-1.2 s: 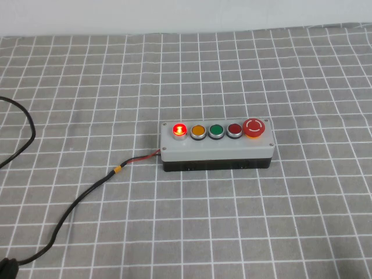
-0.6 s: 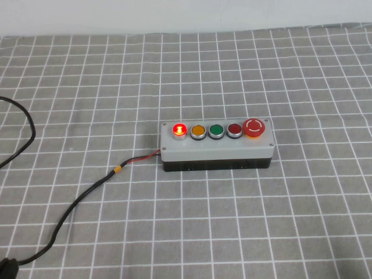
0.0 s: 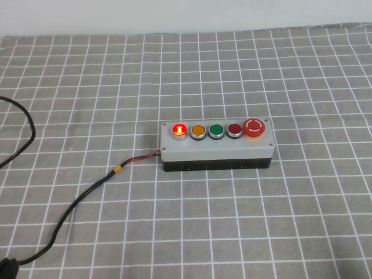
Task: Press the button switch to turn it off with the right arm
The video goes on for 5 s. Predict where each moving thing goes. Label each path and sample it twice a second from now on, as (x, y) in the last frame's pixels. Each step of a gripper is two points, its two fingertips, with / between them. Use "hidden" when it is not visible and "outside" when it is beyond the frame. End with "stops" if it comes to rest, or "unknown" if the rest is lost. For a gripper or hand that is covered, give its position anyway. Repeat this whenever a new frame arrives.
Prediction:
right gripper: outside outside outside outside (309, 141)/(309, 137) (231, 138)/(234, 136) (184, 130)/(188, 128) (174, 126)/(179, 125) (174, 135)/(178, 133) (177, 127)/(181, 126) (176, 125)/(181, 124)

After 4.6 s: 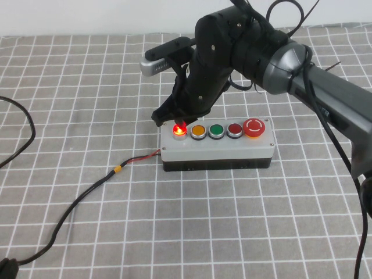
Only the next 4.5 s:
right gripper: (178, 125)/(182, 124) (176, 126)/(180, 124) (181, 110)/(185, 109) (201, 111)/(205, 109) (284, 176)/(287, 172) (351, 227)/(353, 223) outside outside outside outside

